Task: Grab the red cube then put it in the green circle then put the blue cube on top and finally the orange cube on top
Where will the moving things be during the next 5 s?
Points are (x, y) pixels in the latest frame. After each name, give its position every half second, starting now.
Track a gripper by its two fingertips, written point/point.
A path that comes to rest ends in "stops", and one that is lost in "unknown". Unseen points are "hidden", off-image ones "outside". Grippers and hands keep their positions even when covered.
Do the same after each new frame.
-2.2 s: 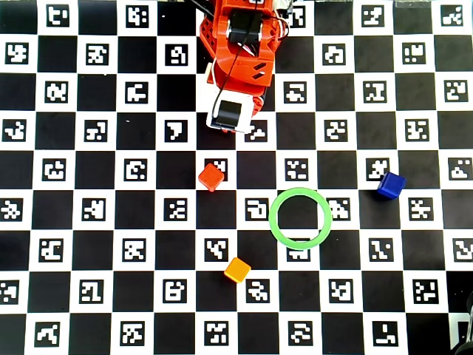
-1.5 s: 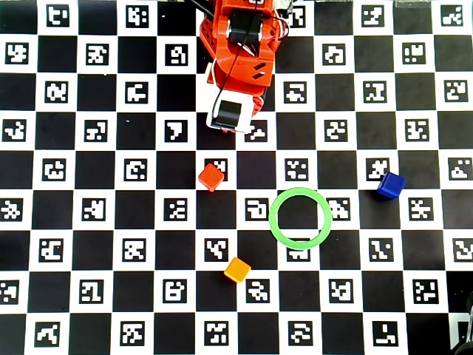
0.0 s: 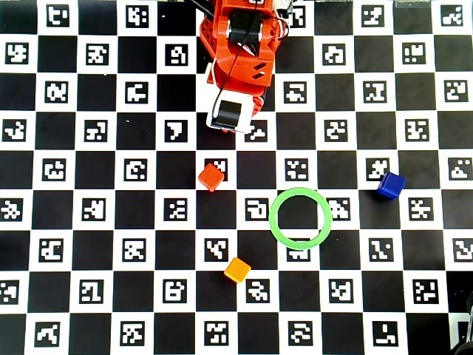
red robot gripper: (230, 130)/(225, 130) (230, 130)/(225, 130) (232, 130)/(226, 131) (241, 118)/(236, 116) (263, 115)/(259, 110) (273, 133)/(272, 122) (233, 171)/(243, 143) (210, 189)/(227, 154) (194, 200)/(217, 162) (191, 202)/(215, 166) (193, 198)/(215, 167)

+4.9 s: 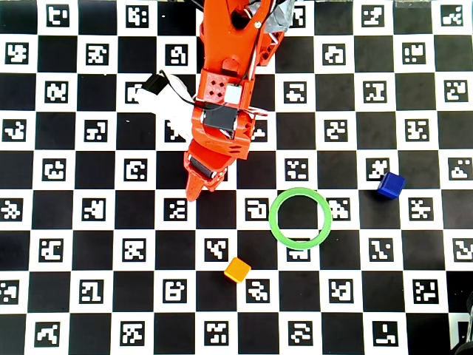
red cube: (211, 177) (210, 180) (210, 180) (209, 170) (239, 174) (283, 188) (309, 201) (313, 214) (308, 217) (303, 217) (302, 217)
red robot gripper: (191, 200)/(214, 166) (202, 192)/(216, 171) (202, 192)/(216, 171) (202, 184)/(215, 162) (234, 188)/(242, 164) (282, 202)/(285, 177) (311, 215)/(309, 191) (316, 227)/(313, 204) (311, 230)/(308, 206) (306, 231)/(303, 207) (305, 231)/(302, 206)

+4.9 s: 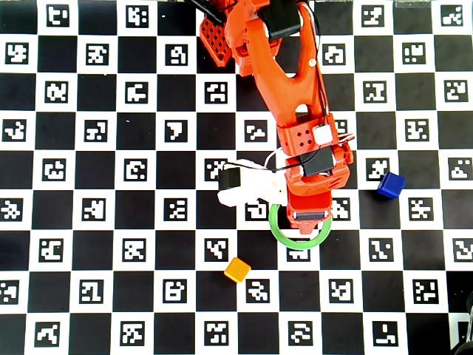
red robot gripper: (305, 231)/(302, 207) (304, 230)/(302, 204) (302, 248)/(302, 203) (292, 248)/(297, 200) (291, 240)/(295, 190) (291, 226)/(291, 177) (322, 203)/(313, 156) (372, 186)/(351, 145) (415, 183)/(384, 152) (439, 177)/(399, 153) (441, 189)/(399, 166)

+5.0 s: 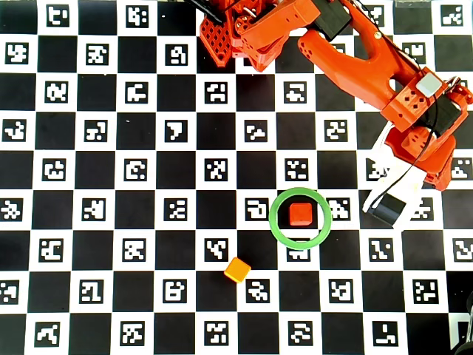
blue cube: hidden hidden hidden hidden hidden hidden hidden (325, 201) (312, 209) (308, 210) hidden
red robot gripper: (441, 189)/(399, 166) (422, 194)/(384, 174) (418, 197)/(379, 177) (409, 196)/(379, 180) (400, 191)/(380, 180) (396, 191)/(376, 177) (377, 197)/(360, 179) (331, 217)/(322, 192) (316, 225)/(311, 199) (311, 226)/(308, 200) (308, 228)/(306, 202)

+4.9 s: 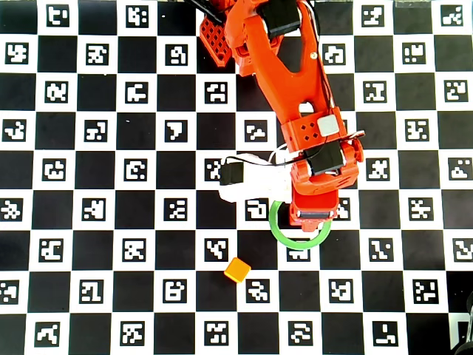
red robot gripper: (309, 228)/(306, 202) (306, 226)/(304, 200) (306, 226)/(304, 200) (306, 227)/(304, 200) (307, 228)/(304, 200) (306, 241)/(303, 200) (304, 241)/(303, 195) (291, 247)/(295, 200) (269, 269)/(280, 219) (245, 294)/(264, 249) (222, 301)/(242, 257)

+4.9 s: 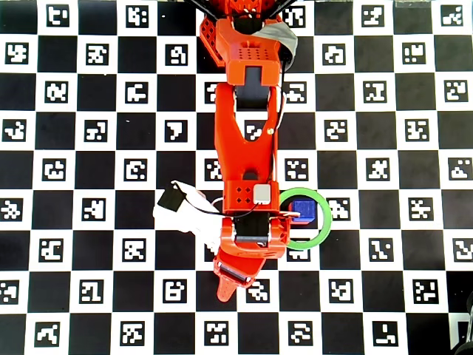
red robot gripper: (222, 300)/(242, 257) (221, 303)/(241, 260) (221, 299)/(241, 259) (224, 292)/(241, 259) (229, 285)/(242, 259) (232, 277)/(242, 252) (239, 255)/(246, 228) (256, 239)/(260, 211) (278, 232)/(279, 205) (299, 225)/(299, 199) (308, 223)/(306, 197)

